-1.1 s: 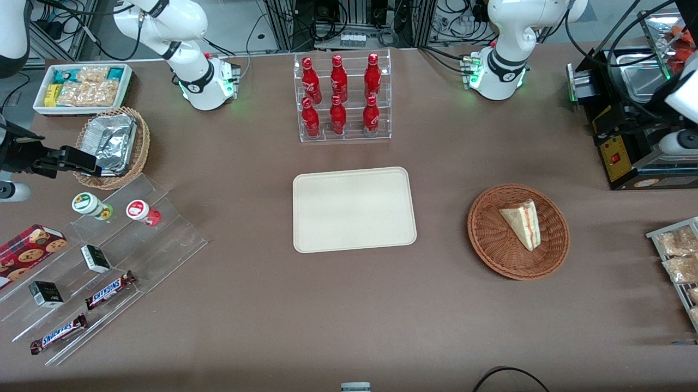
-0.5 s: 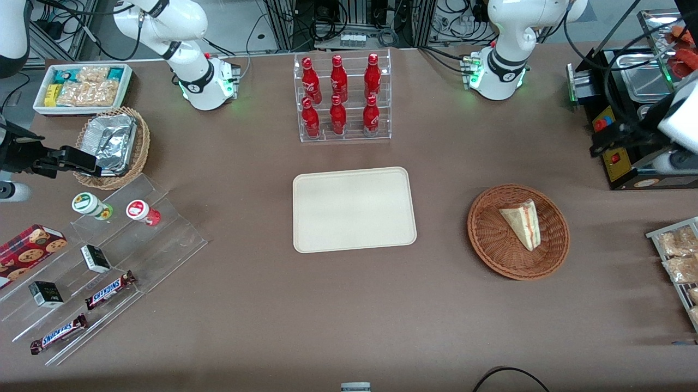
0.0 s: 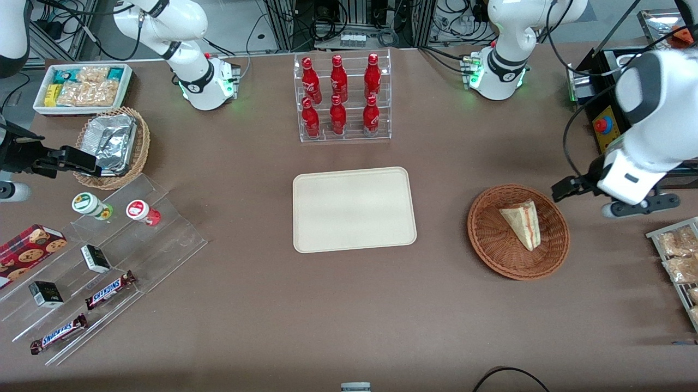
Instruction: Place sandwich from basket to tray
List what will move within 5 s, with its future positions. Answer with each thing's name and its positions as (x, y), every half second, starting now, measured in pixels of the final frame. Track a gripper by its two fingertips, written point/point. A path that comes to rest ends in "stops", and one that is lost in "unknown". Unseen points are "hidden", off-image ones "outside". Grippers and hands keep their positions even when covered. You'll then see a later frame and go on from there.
triangular sandwich: (523, 223) (523, 223) (523, 223) (523, 223) (523, 223) (528, 222) (505, 218) (449, 213) (393, 209) (371, 207) (361, 205)
gripper: (556, 199)/(593, 192) (531, 213)/(560, 203) (523, 215)/(551, 205) (515, 217)/(541, 208) (510, 217)/(535, 208) (519, 216)/(529, 212) (515, 202)/(521, 200) (449, 192)/(455, 190) (385, 192)/(392, 191) (357, 193)/(362, 193) (352, 192)/(359, 192)

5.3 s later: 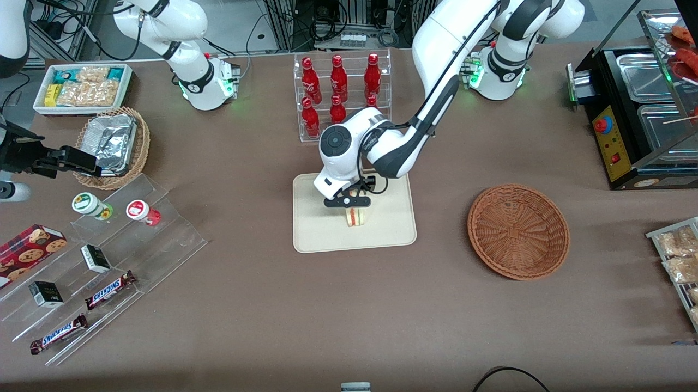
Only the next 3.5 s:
gripper: (345, 193)/(364, 192) (346, 195)/(378, 192) (388, 189)/(424, 180) (479, 172)/(520, 165) (547, 155)/(590, 153) (572, 145)/(617, 145) (578, 147)/(623, 148) (579, 153)/(625, 155)

